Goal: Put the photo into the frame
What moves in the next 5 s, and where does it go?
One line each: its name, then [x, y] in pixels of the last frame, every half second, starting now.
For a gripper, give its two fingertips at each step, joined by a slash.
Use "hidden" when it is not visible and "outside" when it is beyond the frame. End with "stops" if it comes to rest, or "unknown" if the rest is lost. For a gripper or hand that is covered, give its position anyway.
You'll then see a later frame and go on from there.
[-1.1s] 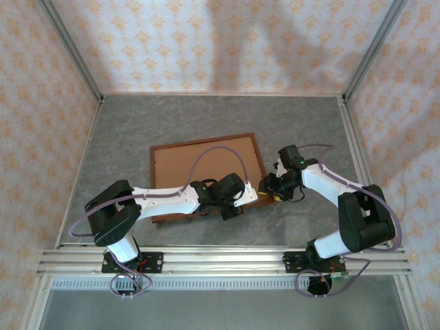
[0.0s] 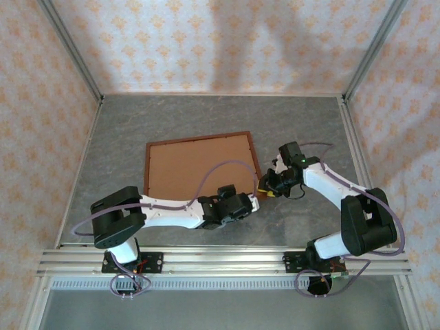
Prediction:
wooden picture frame with landscape photo: [201, 170] [201, 170] [199, 166] [194, 157] [184, 134] [200, 122] [214, 125] [224, 140] [230, 152] [231, 158] [232, 164]
robot's left gripper: [233, 190]/[237, 207] [231, 187]/[234, 199] [231, 189]/[231, 192] [230, 173]/[231, 177] [196, 114]/[201, 117] [194, 91]/[199, 93] [192, 86]/[195, 85] [194, 103]/[197, 101] [197, 121]/[199, 118] [196, 132]/[198, 128] [191, 150]/[196, 141]
robot's right gripper: [259, 189]/[264, 191] [259, 189]/[263, 192] [258, 183]/[264, 187] [267, 120]/[283, 128] [288, 92]/[306, 100] [278, 111]/[295, 117] [279, 117]/[297, 122] [280, 118]/[299, 123] [275, 133]/[294, 137] [265, 150]/[283, 155] [267, 157]/[285, 164]

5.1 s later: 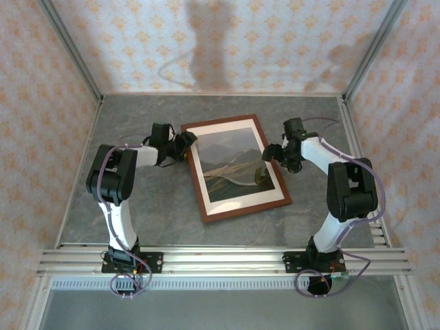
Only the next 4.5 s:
robot's left gripper: [190, 150]/[196, 140] [172, 145]/[185, 134] [155, 154]/[172, 144] [127, 163]/[149, 153] [115, 166]/[139, 156] [125, 161]/[149, 156] [130, 154]/[154, 151] stops
robot's right gripper: [266, 159]/[285, 166] [265, 173]/[282, 180] [254, 183]/[270, 188] [288, 155]/[312, 159] [304, 160]/[329, 166] [302, 155]/[326, 161] stops

